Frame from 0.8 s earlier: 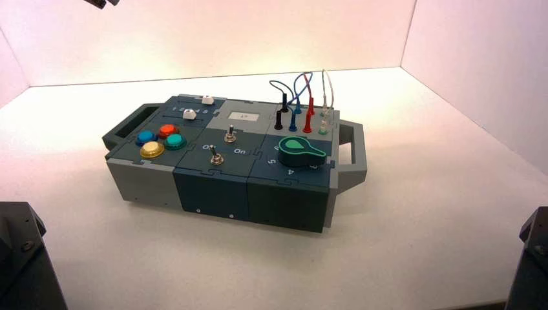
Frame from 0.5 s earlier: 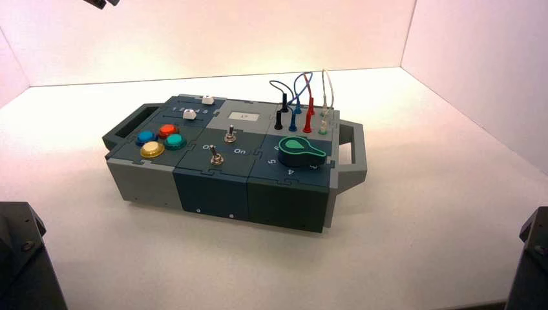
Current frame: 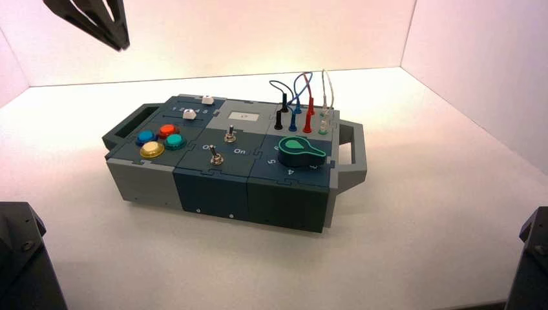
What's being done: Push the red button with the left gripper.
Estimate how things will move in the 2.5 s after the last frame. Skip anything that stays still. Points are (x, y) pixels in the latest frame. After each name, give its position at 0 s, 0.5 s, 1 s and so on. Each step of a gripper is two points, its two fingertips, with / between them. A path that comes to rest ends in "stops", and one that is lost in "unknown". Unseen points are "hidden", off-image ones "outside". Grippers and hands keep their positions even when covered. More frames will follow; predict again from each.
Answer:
left gripper: (119, 51)/(126, 49) (133, 86)/(138, 84) (147, 103)/(152, 102) (159, 118)/(164, 117) (164, 123)/(169, 123) (167, 128)/(172, 127)

